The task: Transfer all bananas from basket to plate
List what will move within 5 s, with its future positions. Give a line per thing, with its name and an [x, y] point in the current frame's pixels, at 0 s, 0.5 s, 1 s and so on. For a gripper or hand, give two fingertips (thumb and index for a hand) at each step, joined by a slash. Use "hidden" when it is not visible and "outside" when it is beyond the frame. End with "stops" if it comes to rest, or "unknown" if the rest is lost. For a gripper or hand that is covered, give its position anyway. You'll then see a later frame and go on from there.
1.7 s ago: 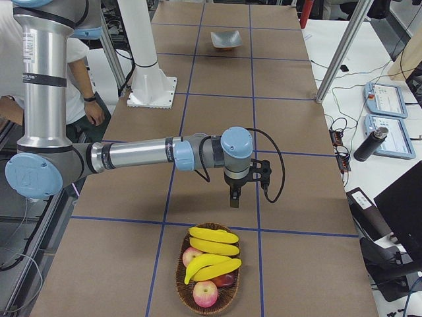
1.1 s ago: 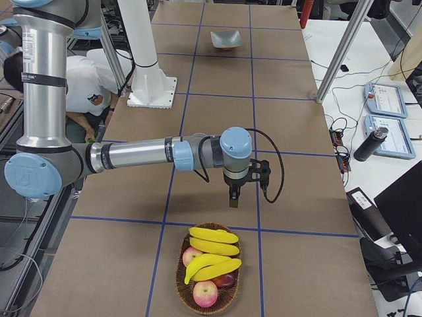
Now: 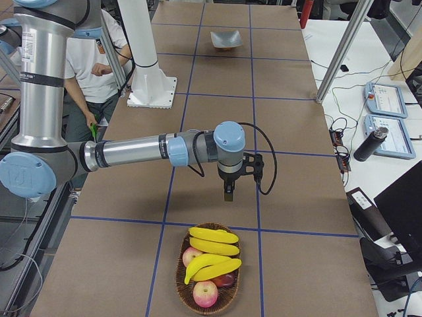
yellow banana: [214, 235] [214, 235] [214, 235] [214, 235] [214, 235] [215, 234] [216, 233] [218, 232] [221, 222] [225, 210] [233, 183]
hand on the right: [96, 65]/[92, 71] [93, 70]/[92, 78] [90, 71]/[91, 79] [90, 61]/[88, 68] [89, 51]/[86, 57] [93, 58]/[90, 63] [101, 78]/[101, 83] [109, 99]/[111, 103] [111, 103]/[114, 107] [112, 102]/[114, 106] outside
robot's right gripper: [231, 175]/[229, 197] [218, 185]/[215, 207] [207, 194]/[204, 214] [201, 202]/[198, 220] [195, 214]/[191, 234] [199, 218]/[194, 237] [199, 222]/[194, 241] [199, 226]/[196, 237] [198, 224]/[197, 232] [201, 211]/[199, 219] [219, 186]/[219, 194]

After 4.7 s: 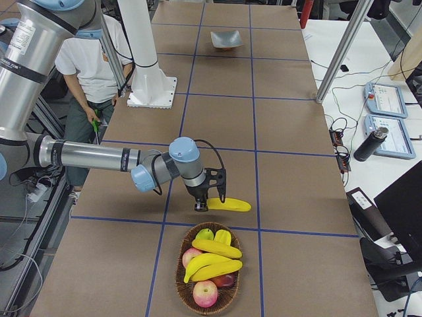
yellow banana: [227, 205] [239, 166] [251, 128] [254, 100] [250, 81] [245, 63] [243, 53] [242, 48] [242, 45] stops
hand on the right: [113, 102]/[115, 106] outside outside outside outside [102, 85]/[100, 90] [101, 74]/[99, 78] [100, 58]/[98, 62] [100, 51]/[98, 54] [100, 51]/[98, 54] [92, 46]/[88, 49]
robot's left gripper: outside outside outside [245, 5]/[250, 7] [244, 19]/[251, 20] [246, 27]/[256, 28] [248, 34]/[259, 34] [246, 42]/[256, 41] [242, 46]/[252, 45] stops
robot's right gripper: [207, 202]/[206, 210] [227, 172]/[228, 180] [239, 134]/[242, 140] [237, 98]/[240, 103] [230, 75]/[232, 81] [230, 61]/[231, 67] [227, 50]/[227, 56] [226, 45]/[226, 51] stops

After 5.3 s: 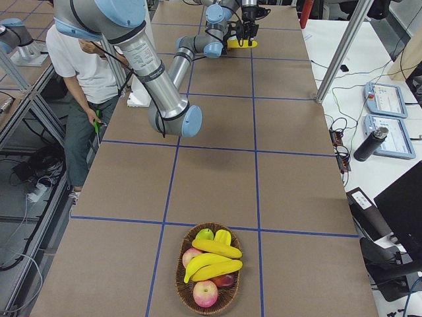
yellow banana: [241, 44] [239, 38] [236, 32] [231, 31] [227, 30] [227, 31] [226, 32] [226, 33] [227, 35] [227, 38] [228, 38]
hand on the right: [84, 41]/[79, 44] [91, 45]/[87, 47] [98, 48]/[95, 51] outside outside outside outside outside outside outside outside
robot's left gripper: [245, 47]/[249, 47] [243, 46]/[247, 45] [238, 35]/[241, 35] [234, 31]/[236, 32] [230, 31]/[232, 32] [229, 33]/[231, 36] [229, 33]/[230, 36] [229, 34]/[230, 37] [229, 35]/[231, 38] [229, 33]/[232, 39] [230, 26]/[234, 33]
robot's right gripper: [226, 39]/[226, 51] [226, 46]/[226, 62] [236, 67]/[234, 84] [242, 88]/[240, 104] [244, 94]/[241, 110] [244, 95]/[242, 111] [244, 96]/[242, 112] stops

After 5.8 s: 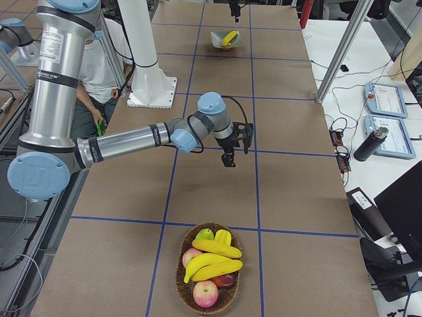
yellow banana: [217, 248] [217, 248] [217, 248] [217, 248] [217, 248] [217, 248] [218, 248] [219, 247] [225, 237] [236, 204] [249, 160]
robot's left gripper: [231, 17]/[235, 23] [232, 17]/[236, 23] [234, 13]/[237, 18] [234, 11]/[237, 16] stops
robot's right gripper: [237, 148]/[233, 166] [215, 192]/[208, 212] [198, 226]/[191, 249] [193, 234]/[188, 256] [194, 234]/[189, 253] [199, 231]/[194, 250] [199, 236]/[194, 254] [200, 240]/[197, 250] [205, 231]/[203, 241] [210, 211]/[209, 220] [228, 168]/[229, 177]

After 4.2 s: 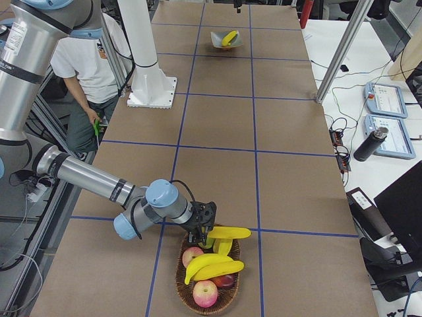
yellow banana: [227, 232] [240, 189] [253, 146] [259, 116] [257, 98] [256, 81] [253, 78] [251, 75] [251, 73] [251, 71] [250, 64]
robot's left gripper: [234, 9]/[237, 14] [234, 9]/[237, 14] [238, 12]/[242, 16] [241, 21]/[248, 24] [240, 39]/[249, 42] [248, 56]/[258, 57] [253, 64]/[263, 65] [254, 70]/[264, 71] [252, 73]/[262, 73] stops
robot's right gripper: [207, 227]/[205, 236] [214, 200]/[213, 209] [236, 150]/[237, 158] [245, 99]/[246, 106] [244, 83]/[244, 90] [241, 78]/[240, 85] [238, 77]/[237, 84] [235, 72]/[235, 79] [235, 69]/[234, 76] [235, 69]/[235, 76] [236, 65]/[235, 79]

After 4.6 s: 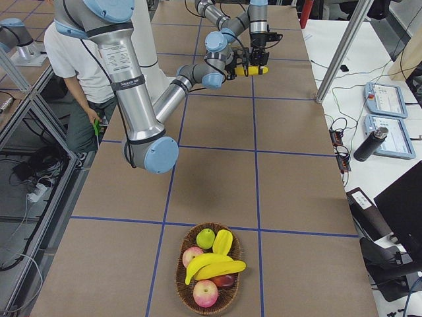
yellow banana: [251, 71] [250, 62] [249, 54] [247, 46] [239, 35] [232, 28] [231, 29] [230, 29] [230, 30] [230, 32] [230, 35]
robot's left gripper: [255, 75]/[259, 75] [254, 75]/[259, 75] [252, 72]/[256, 72] [250, 52]/[254, 52] [242, 34]/[245, 34] [237, 30]/[240, 31] [235, 30]/[237, 32] [234, 30]/[236, 32] [233, 32]/[235, 34] stops
robot's right gripper: [235, 69]/[235, 76] [236, 64]/[235, 79] [239, 65]/[237, 83] [244, 78]/[240, 97] [247, 89]/[242, 107] [247, 94]/[242, 112] [248, 96]/[242, 114] stops

